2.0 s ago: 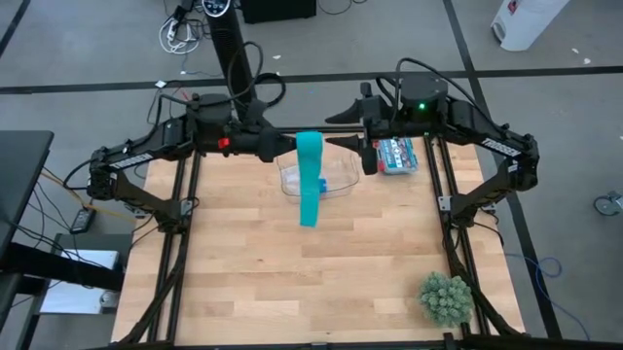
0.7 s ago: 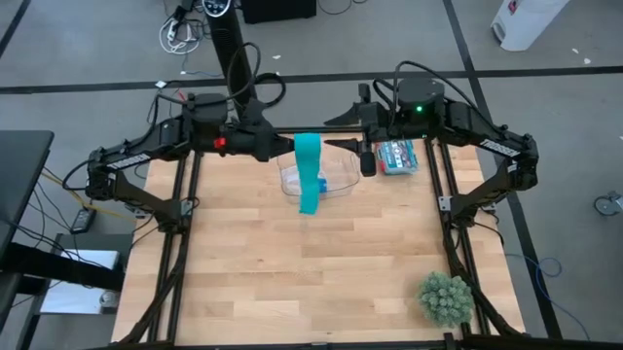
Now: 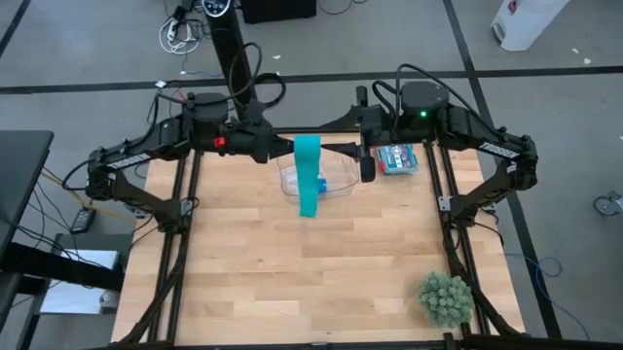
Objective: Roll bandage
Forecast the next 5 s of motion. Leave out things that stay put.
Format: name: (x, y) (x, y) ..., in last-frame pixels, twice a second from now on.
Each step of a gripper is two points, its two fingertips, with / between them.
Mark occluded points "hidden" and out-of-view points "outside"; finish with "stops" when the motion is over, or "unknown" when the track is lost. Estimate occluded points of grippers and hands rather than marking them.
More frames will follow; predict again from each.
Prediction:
teal bandage roll: (308, 171) (309, 170) (309, 171) (310, 166) (331, 161) (330, 144) (333, 142) (333, 143) (331, 143) (333, 147) (336, 156)
robot's left gripper: (304, 147)/(304, 147) (304, 145)/(304, 145) (304, 145)/(304, 146) (305, 130)/(306, 135) (296, 111)/(295, 119) (315, 140)/(315, 148) (321, 144)/(323, 152) (320, 140)/(322, 149) (323, 137)/(324, 140) (319, 147)/(319, 148) (310, 136)/(310, 137)
robot's right gripper: (322, 146)/(321, 129) (314, 146)/(313, 130) (309, 144)/(308, 139) (316, 141)/(316, 141) (336, 131)/(336, 131) (339, 104)/(339, 104) (338, 107)/(338, 107) (339, 108)/(339, 108) (331, 108)/(331, 108) (333, 110)/(333, 110) (337, 127)/(337, 127)

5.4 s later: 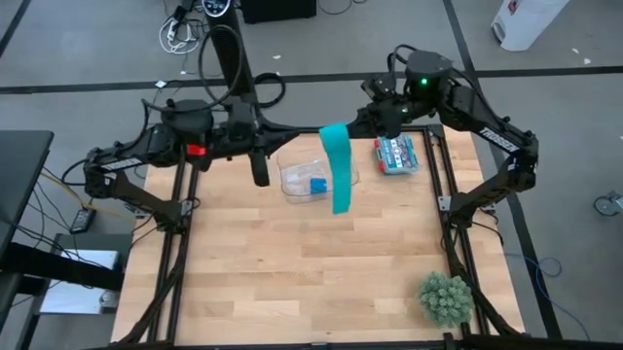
teal bandage roll: (338, 163) (325, 159) (316, 157) (316, 163) (314, 161) (309, 166) (304, 161) (303, 154) (302, 153) (305, 154) (313, 173)
robot's left gripper: (300, 130)/(301, 132) (296, 128)/(300, 139) (295, 129)/(299, 141) (295, 129)/(300, 140) (299, 129)/(303, 140) (303, 135)/(304, 136) (295, 128)/(295, 129) (294, 125)/(295, 126) (296, 126)/(296, 126) (297, 128)/(297, 129) (295, 118)/(296, 118)
robot's right gripper: (337, 136)/(337, 136) (321, 137)/(321, 137) (316, 135)/(316, 135) (314, 137)/(314, 137) (312, 139)/(312, 139) (310, 142)/(310, 142) (339, 128)/(335, 125) (323, 153)/(320, 145) (311, 162)/(308, 155) (312, 174)/(312, 173) (328, 214)/(328, 214)

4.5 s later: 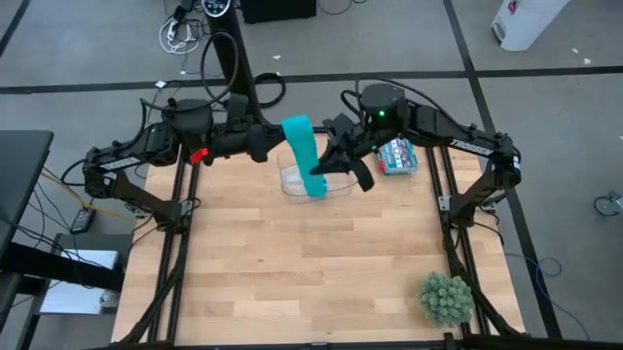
teal bandage roll: (305, 154) (313, 173) (313, 162) (310, 162) (304, 143) (302, 149) (308, 143) (312, 144) (314, 152) (316, 164) (315, 169)
robot's left gripper: (297, 128)/(297, 129) (295, 118)/(296, 118) (289, 105)/(290, 105) (292, 106)/(293, 106) (294, 111)/(294, 111) (295, 118)/(295, 119) (308, 135)/(309, 135) (311, 147)/(312, 148) stops
robot's right gripper: (312, 174)/(312, 173) (328, 214)/(328, 214) (343, 220)/(343, 220) (328, 203)/(328, 203) (317, 179)/(317, 179) (310, 155)/(310, 155) (310, 134)/(310, 134) (314, 122)/(314, 122) (328, 147)/(325, 140) (342, 134)/(340, 121) (332, 145)/(329, 122)

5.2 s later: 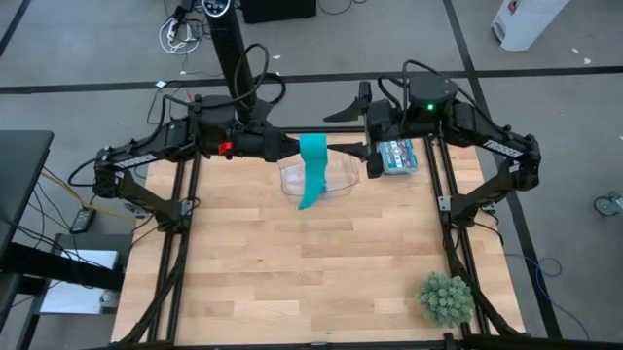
teal bandage roll: (313, 167) (314, 167) (317, 167) (325, 160) (333, 153) (337, 132) (337, 130) (317, 130) (321, 122) (319, 130) (319, 134)
robot's left gripper: (312, 146)/(313, 146) (312, 146)/(313, 146) (312, 144)/(313, 144) (312, 135)/(314, 135) (309, 123)/(308, 125) (314, 132)/(313, 140) (302, 133)/(305, 145) (304, 144)/(308, 155) (298, 138)/(305, 148) (308, 140)/(314, 150) (306, 144)/(306, 145)
robot's right gripper: (328, 147)/(325, 122) (320, 147)/(318, 124) (316, 139)/(315, 129) (319, 134)/(319, 134) (335, 120)/(335, 120) (340, 101)/(340, 101) (340, 99)/(340, 99) (321, 90)/(321, 90) stops

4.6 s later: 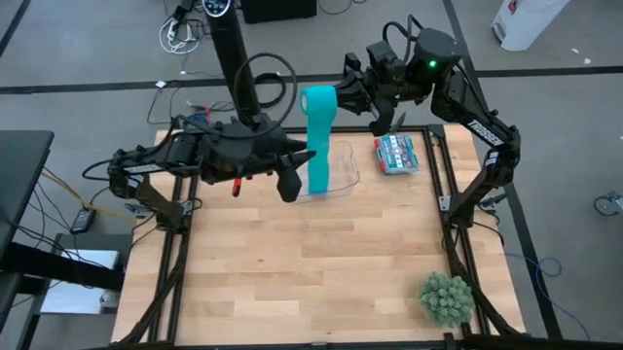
teal bandage roll: (318, 131) (319, 135) (320, 139) (321, 143) (320, 150) (316, 159) (321, 179) (328, 183) (328, 176) (335, 184) (328, 186)
robot's left gripper: (310, 143)/(315, 151) (305, 147)/(305, 148) (301, 152)/(302, 152) (297, 143)/(297, 143) (303, 140)/(305, 142) (293, 133)/(298, 142) (290, 147)/(294, 157) (288, 148)/(292, 159) (291, 151)/(295, 162) (292, 161)/(296, 172) (305, 165)/(310, 174)
robot's right gripper: (320, 96)/(320, 96) (321, 89)/(321, 89) (325, 91)/(325, 91) (334, 128)/(334, 128) (331, 142)/(331, 142) (329, 156)/(329, 156) (324, 172)/(324, 172) (324, 160)/(324, 160) (325, 161)/(325, 161) (334, 171)/(334, 171) (327, 175)/(327, 175)

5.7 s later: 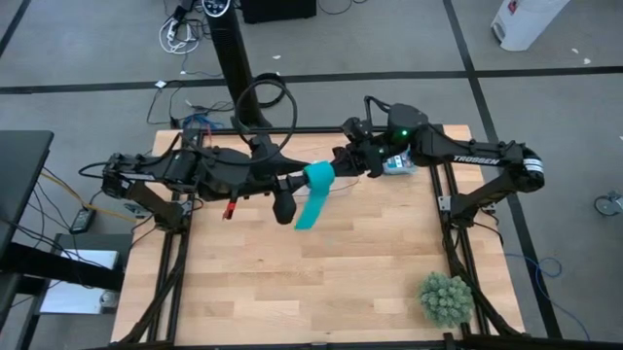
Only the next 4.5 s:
teal bandage roll: (315, 189) (317, 191) (315, 174) (322, 154) (322, 151) stops
robot's left gripper: (311, 164)/(315, 174) (314, 166)/(315, 167) (310, 150)/(311, 151) (316, 128)/(316, 129) (317, 123)/(317, 123) (317, 121)/(317, 121) (316, 114)/(317, 114) (317, 116)/(317, 116) (319, 131)/(319, 132) (323, 139)/(323, 140)
robot's right gripper: (319, 175)/(319, 175) (320, 174)/(318, 174) (347, 144)/(342, 142) (344, 159)/(340, 154) (343, 152)/(341, 145) (335, 155)/(333, 148) (334, 177)/(334, 177) (326, 179)/(326, 179) (326, 146)/(326, 146) (333, 150)/(332, 146)

